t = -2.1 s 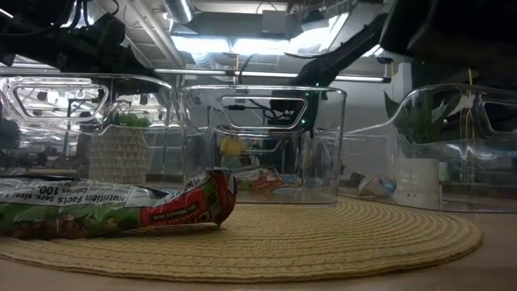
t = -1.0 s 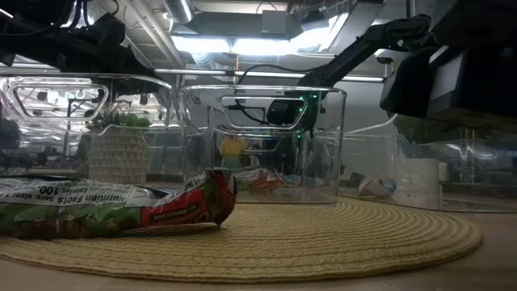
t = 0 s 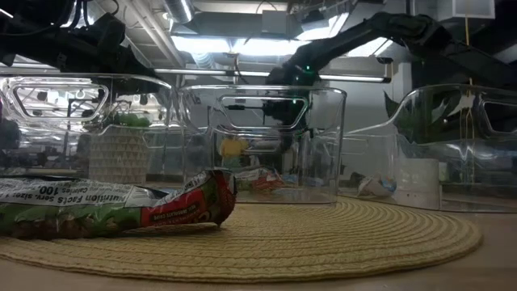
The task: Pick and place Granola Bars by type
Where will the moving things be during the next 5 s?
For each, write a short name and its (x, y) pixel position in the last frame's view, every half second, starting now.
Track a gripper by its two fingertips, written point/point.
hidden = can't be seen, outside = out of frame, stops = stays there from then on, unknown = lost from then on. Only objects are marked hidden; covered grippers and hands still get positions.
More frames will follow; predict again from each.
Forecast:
green and orange granola bar: (291, 158) (289, 131) (295, 86) (294, 32) (315, 4) (372, 16) (370, 42) (374, 60) (382, 72) (390, 83) (402, 103)
robot's left gripper: (164, 88)/(166, 84) (164, 88)/(166, 84) (164, 88)/(166, 84) (164, 88)/(166, 84) (160, 87)/(163, 87) (163, 86)/(165, 85) (159, 92)/(156, 87) (154, 41)/(149, 33) (139, 43)/(134, 36) stops
robot's right gripper: (285, 149)/(285, 149) (284, 131)/(285, 132) (284, 99)/(285, 100) (285, 26)/(285, 27) outside (381, 19)/(381, 22) (379, 51)/(379, 53) (377, 55)/(377, 56) (381, 54)/(381, 55) (398, 77)/(399, 78) (403, 103)/(403, 104)

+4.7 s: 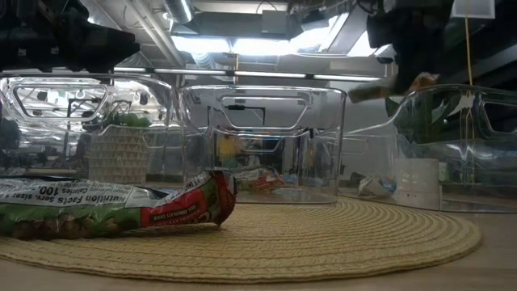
green and orange granola bar: (393, 88) (408, 113) (424, 145) (431, 161) (433, 170) (438, 183) stops
robot's right gripper: (402, 90)/(402, 92) (413, 111)/(414, 112) (431, 153)/(432, 154) (439, 170)/(440, 170) (438, 165)/(445, 170) (408, 111)/(416, 120) (362, 69)/(370, 82) (336, 65)/(340, 76) (327, 69)/(330, 77) (301, 93)/(303, 97) (290, 130)/(291, 132)

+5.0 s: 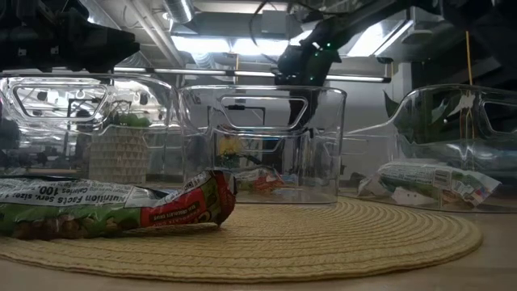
blue granola bar: (284, 181) (284, 181) (284, 181) (284, 181) (284, 180) (280, 165) (272, 130) (264, 94) (246, 62) (216, 35) (200, 17)
robot's left gripper: (139, 45)/(134, 38) (139, 45)/(134, 38) (139, 45)/(134, 38) (139, 45)/(134, 38) (139, 45)/(134, 38) (139, 45)/(135, 38) (139, 45)/(134, 38) (139, 33)/(134, 24) (135, 13)/(130, 3) outside outside
robot's right gripper: (290, 130)/(291, 132) (281, 152)/(284, 154) (279, 170)/(283, 172) (282, 183)/(287, 183) (284, 183)/(285, 183) (278, 166)/(279, 166) (270, 120)/(271, 121) (267, 89)/(268, 90) (235, 57)/(235, 58) (204, 25)/(204, 26) (190, 1)/(191, 3)

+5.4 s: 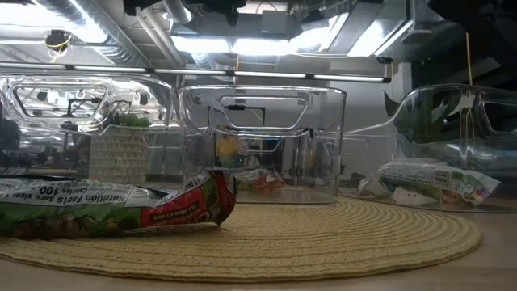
blue granola bar: (195, 12) (189, 10) (187, 11) (186, 17) (176, 34) (146, 69) (122, 119) (111, 148) (108, 160) (105, 171) (108, 175)
robot's left gripper: outside outside outside outside (185, 13)/(185, 11) (161, 53)/(161, 51) (151, 109)/(151, 107) (135, 169)/(136, 168) (138, 173)/(145, 170) (141, 155)/(157, 147) (171, 122)/(185, 109)
robot's right gripper: outside outside outside outside outside/(295, 3) (304, 14)/(305, 19) (309, 18)/(309, 23) (303, 10)/(301, 15) (304, 26)/(301, 32) (300, 33)/(297, 38) (286, 33)/(284, 38)

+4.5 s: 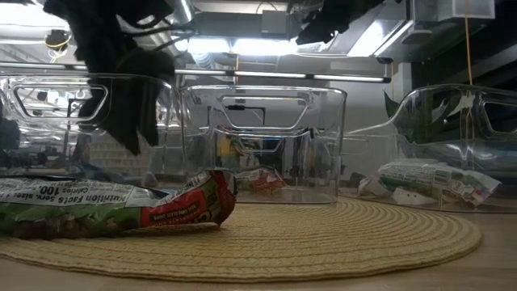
white and green granola bar: hidden hidden hidden hidden hidden hidden hidden hidden (246, 165) (241, 129) (252, 95)
robot's left gripper: (141, 155)/(157, 147) (171, 122)/(185, 109) (168, 77)/(179, 65) (165, 44)/(174, 31) (164, 40)/(173, 27) (165, 40)/(173, 27) (165, 39)/(174, 28) (165, 39)/(174, 28) (165, 39)/(174, 28) (165, 38)/(173, 30) (161, 43)/(168, 35)
robot's right gripper: (300, 33)/(297, 38) (286, 33)/(284, 38) (269, 64)/(269, 68) (248, 94)/(252, 100) (237, 133)/(248, 139) (238, 162)/(251, 167) (247, 176)/(258, 179) (256, 178)/(259, 178) (244, 157)/(244, 157) (249, 125)/(250, 125) (261, 97)/(262, 97)

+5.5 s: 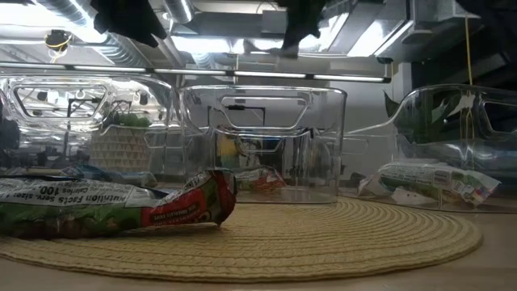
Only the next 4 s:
white and green granola bar: (271, 49) (303, 11) (343, 8) (376, 38) (392, 73) (402, 106) (411, 137) (416, 152) (422, 167)
robot's left gripper: (159, 45)/(166, 38) (156, 49)/(161, 42) (156, 48)/(161, 42) (157, 48)/(162, 42) (156, 49)/(161, 43) (157, 54)/(163, 48) (161, 70)/(168, 66) (164, 71)/(172, 66) (168, 68)/(176, 62)
robot's right gripper: (286, 47)/(286, 48) (322, 1)/(322, 1) outside (403, 29)/(403, 29) (412, 62)/(412, 63) (420, 102)/(420, 103) (434, 133)/(434, 133) (447, 169)/(448, 169) (437, 165)/(444, 170)

